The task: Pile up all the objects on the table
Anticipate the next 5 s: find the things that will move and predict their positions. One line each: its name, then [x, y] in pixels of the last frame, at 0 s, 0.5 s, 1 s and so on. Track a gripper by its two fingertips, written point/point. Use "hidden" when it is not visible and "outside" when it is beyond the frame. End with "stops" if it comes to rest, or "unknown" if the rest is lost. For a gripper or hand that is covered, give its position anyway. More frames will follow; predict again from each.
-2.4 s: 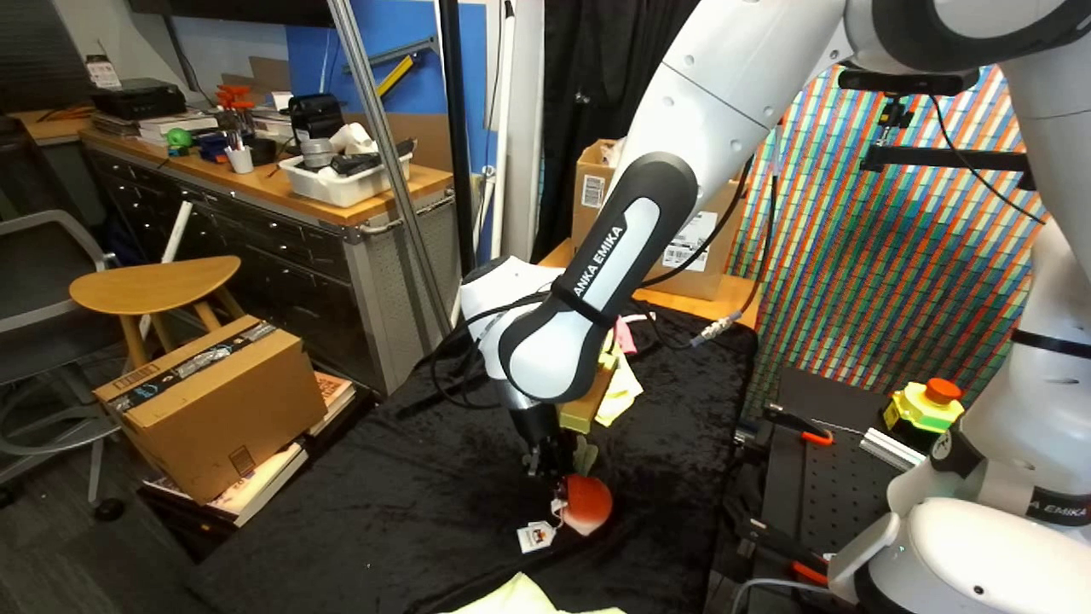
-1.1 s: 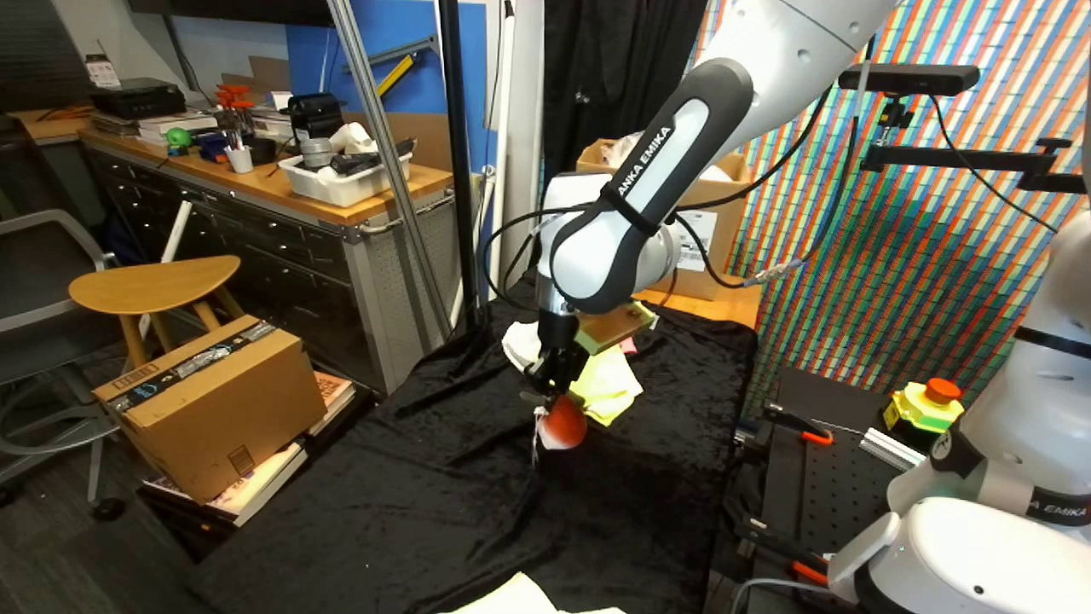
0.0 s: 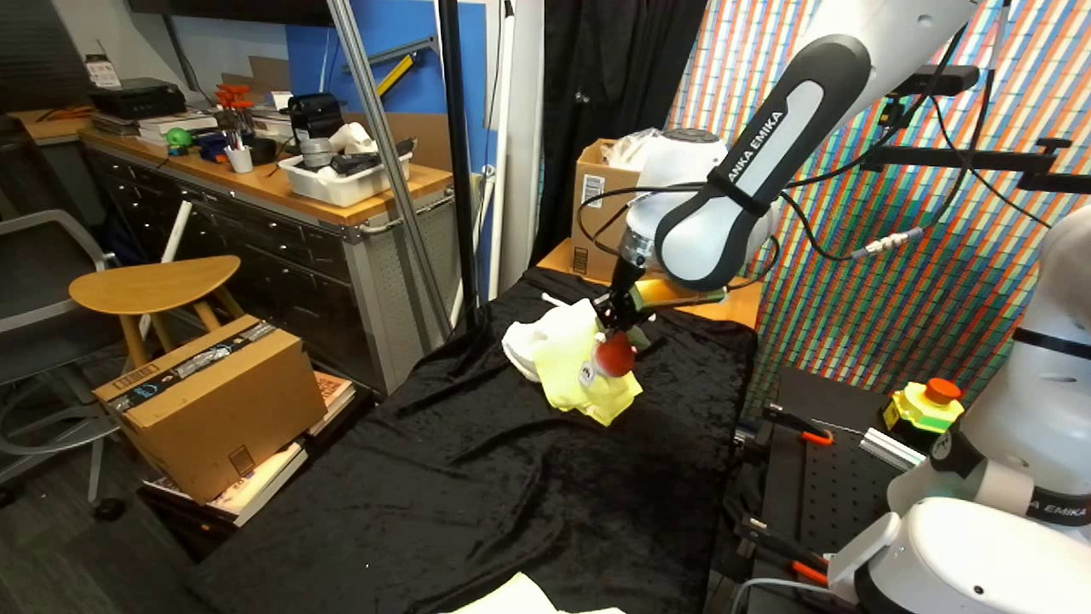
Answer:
gripper: [615, 339]/[610, 340] [632, 320]/[626, 320] [614, 331]/[608, 331] [629, 339]/[624, 339] [632, 355]/[626, 355] [632, 351]/[612, 352] [641, 332]/[598, 333] [629, 316]/[584, 322] [589, 331]/[544, 353] [547, 387]/[510, 430] [524, 458]/[504, 524]

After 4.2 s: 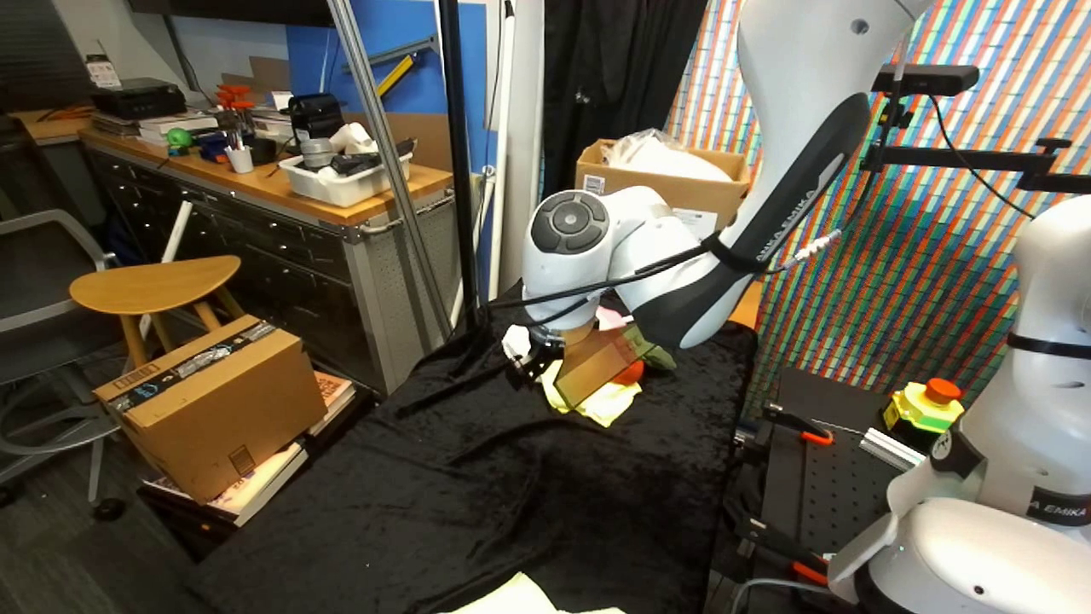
gripper: [572, 351]/[529, 381] [532, 416]/[500, 468] [522, 484]/[512, 556] [525, 536]/outside [516, 560]/outside [529, 604]/outside outside outside outside outside outside

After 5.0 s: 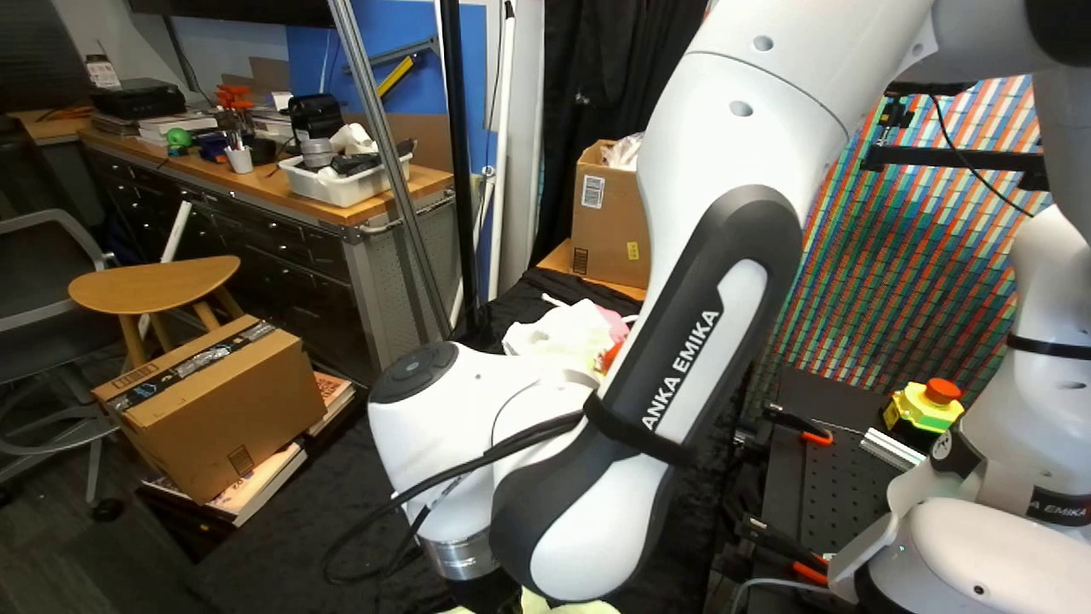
pale yellow-green cloth: [532, 609] [525, 553] [518, 498] [548, 423] [578, 340] [598, 335] [609, 337] [610, 320] [612, 353] [612, 361] [612, 365]
gripper: outside [497, 549]/[496, 555] [512, 443]/[509, 447] [557, 359]/[554, 360] [596, 275]/[592, 275] [615, 268]/[611, 268] [634, 270]/[629, 270] [631, 253]/[626, 252] [633, 250]/[609, 249] [634, 266]/[583, 269] [618, 310]/[566, 326]

